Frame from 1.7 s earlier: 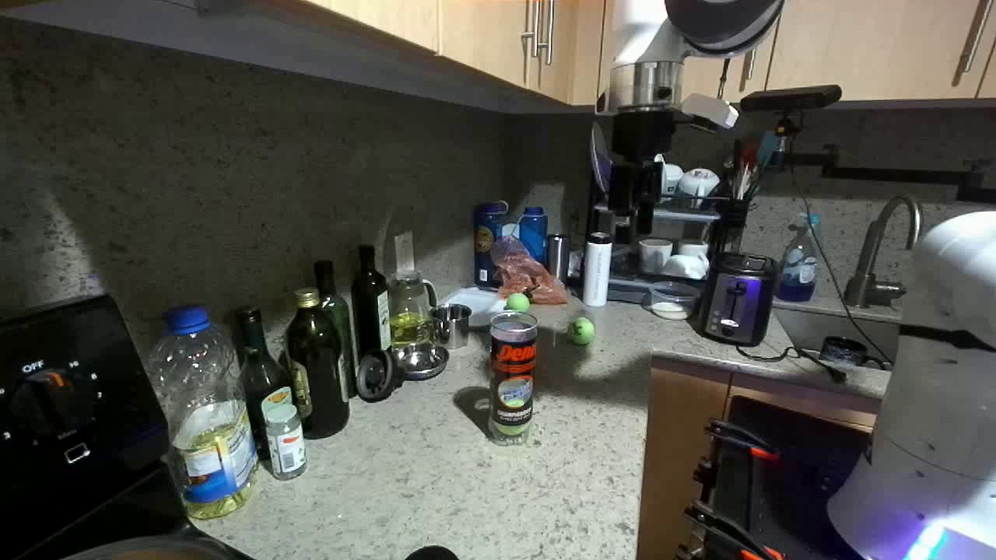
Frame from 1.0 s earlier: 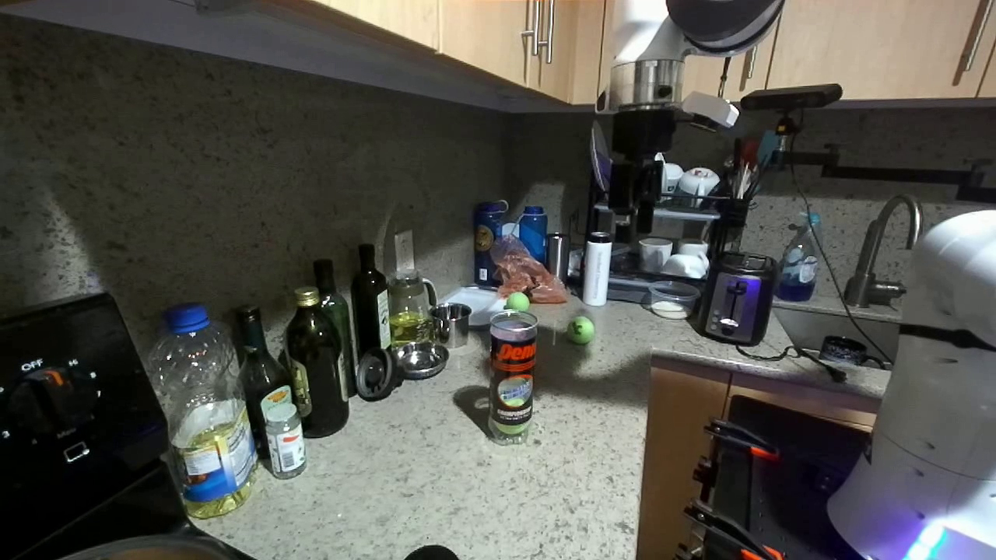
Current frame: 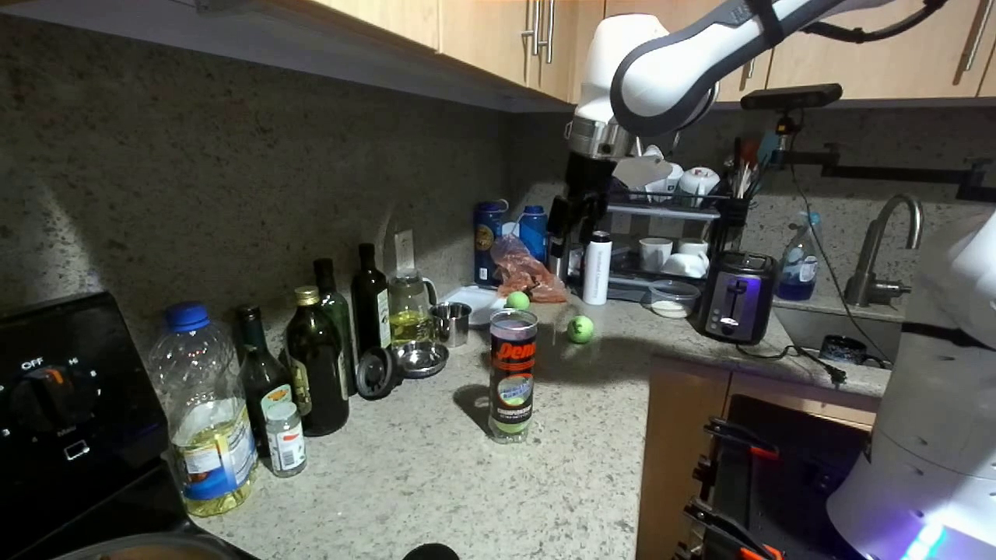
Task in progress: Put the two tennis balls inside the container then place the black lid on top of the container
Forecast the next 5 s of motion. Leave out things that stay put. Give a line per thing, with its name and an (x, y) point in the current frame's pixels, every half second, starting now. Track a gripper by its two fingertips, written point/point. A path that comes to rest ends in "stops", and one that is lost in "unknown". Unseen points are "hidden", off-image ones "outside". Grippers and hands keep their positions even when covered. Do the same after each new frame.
gripper: (582, 244)/(557, 256) (570, 251)/(539, 259) (566, 262)/(535, 269) (564, 264)/(533, 271) (554, 263)/(524, 269) (548, 271)/(518, 276) (540, 275)/(511, 280) (538, 284)/(509, 289) (538, 293)/(510, 298) (531, 298)/(505, 303) (532, 302)/(513, 305)

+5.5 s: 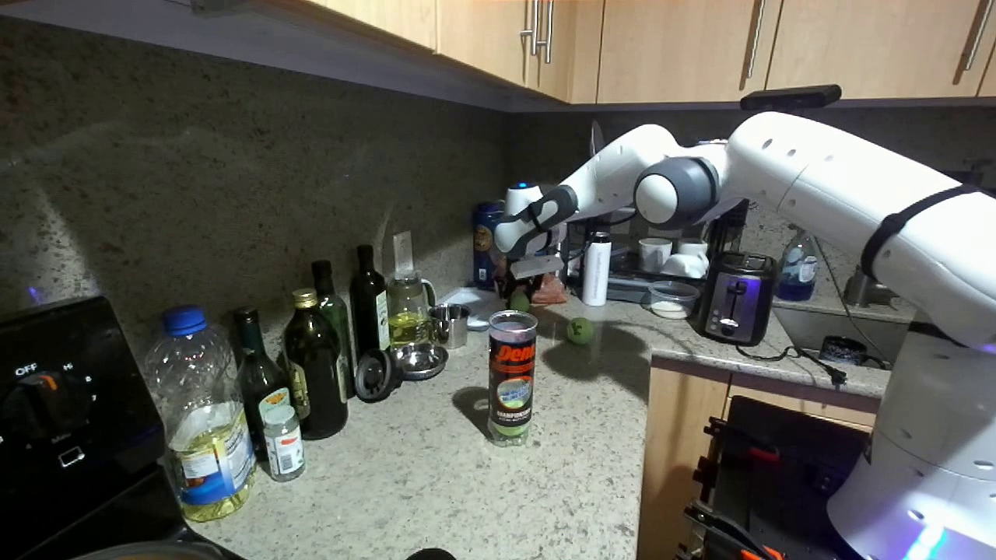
green tennis ball: (520, 303) (531, 304) (538, 306) (546, 313) (560, 314) (572, 313) (578, 306) (579, 305) (575, 309) (585, 319) (594, 325)
gripper: (528, 302)/(510, 307) (540, 302)/(522, 308) (547, 305)/(529, 311) (555, 311)/(538, 318) (569, 312)/(554, 319) (578, 311)/(568, 319) (584, 302)/(576, 310) (584, 302)/(577, 310) (578, 306)/(573, 314) (588, 316)/(586, 326) (595, 320)/(597, 334)

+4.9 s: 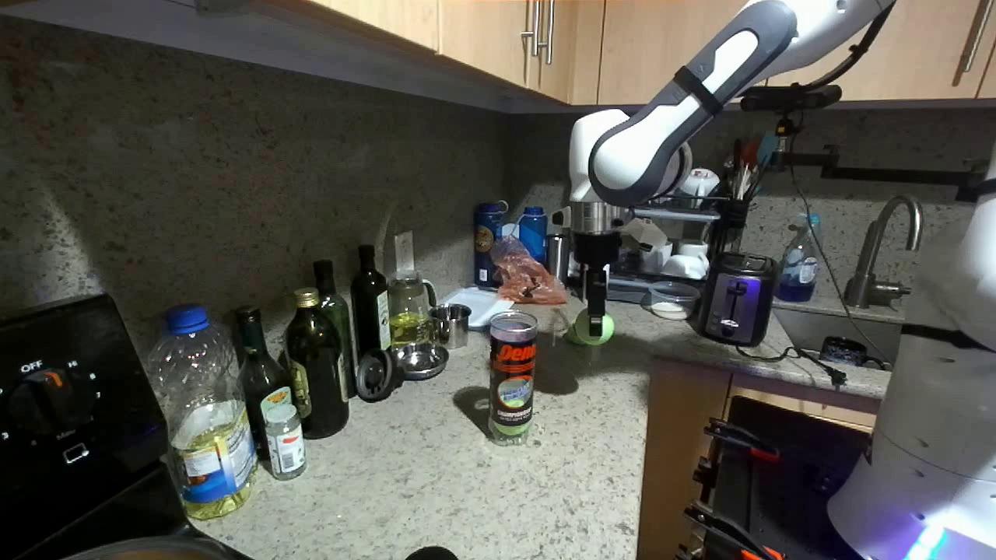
green tennis ball: (595, 327) (593, 321) (583, 311) (562, 295) (536, 284) (518, 291) (514, 299) (514, 302) (514, 305) (510, 386) (510, 386)
gripper: (595, 320)/(595, 333) (592, 313)/(596, 329) (581, 304)/(587, 321) (559, 289)/(566, 306) (532, 277)/(539, 294) (514, 286)/(522, 302) (510, 292)/(518, 308) stops

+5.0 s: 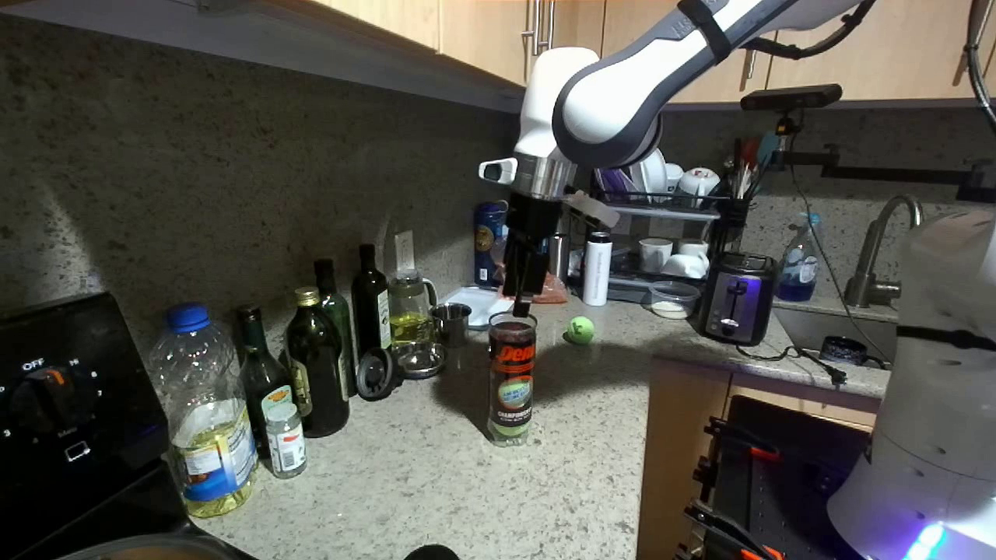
gripper: (508, 295)/(519, 314) (511, 267)/(519, 288) (526, 249)/(522, 268) (555, 253)/(541, 270) (580, 261)/(562, 274) (597, 275)/(575, 286) (602, 287)/(578, 296) (600, 288)/(576, 298) (599, 288)/(575, 298) (594, 284)/(570, 294) (592, 292)/(567, 301)

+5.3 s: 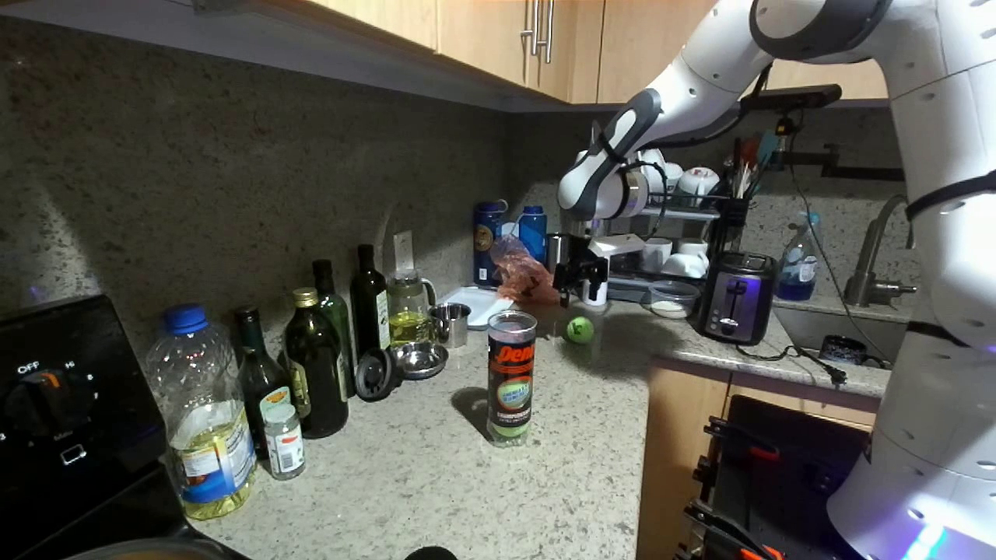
green tennis ball: (580, 330) (580, 330) (580, 330) (579, 330) (577, 331) (575, 331) (569, 322) (563, 313) (558, 304) (562, 302) (565, 299)
gripper: (592, 300)/(566, 307) (591, 311)/(565, 316) (592, 317)/(566, 321) (593, 322)/(567, 327) (591, 332)/(571, 336) (587, 334)/(569, 338) (577, 325)/(559, 329) (569, 312)/(552, 316) (568, 306)/(552, 311) (572, 305)/(557, 311) (575, 299)/(561, 306)

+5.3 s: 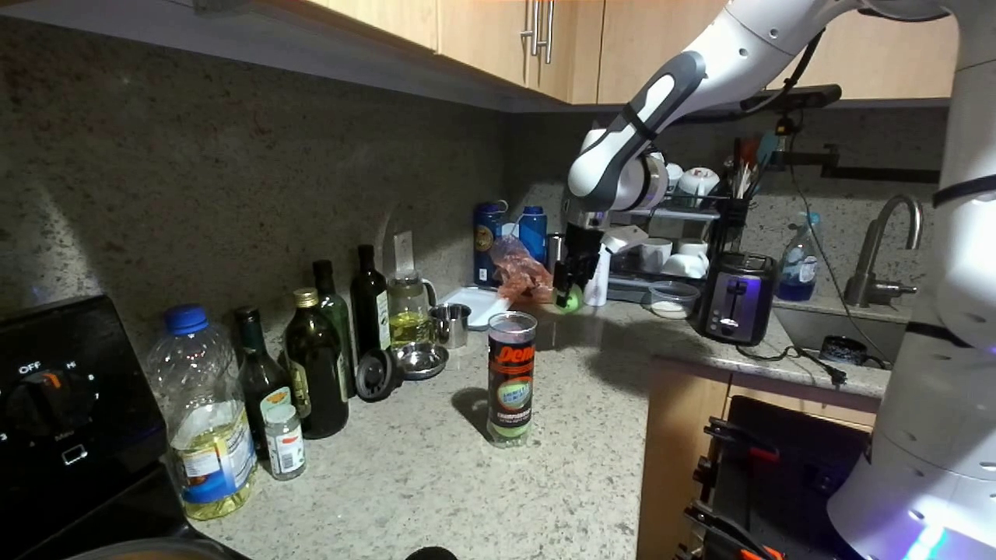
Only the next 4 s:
green tennis ball: (568, 297) (567, 298) (563, 297) (556, 292) (542, 287) (528, 281) (520, 283) (518, 291) (515, 299)
gripper: (576, 298)/(563, 305) (576, 298)/(563, 306) (570, 294)/(558, 306) (565, 289)/(555, 302) (549, 283)/(542, 298) (534, 277)/(530, 296) (520, 281)/(520, 302) (518, 286)/(519, 308) (519, 296)/(520, 316)

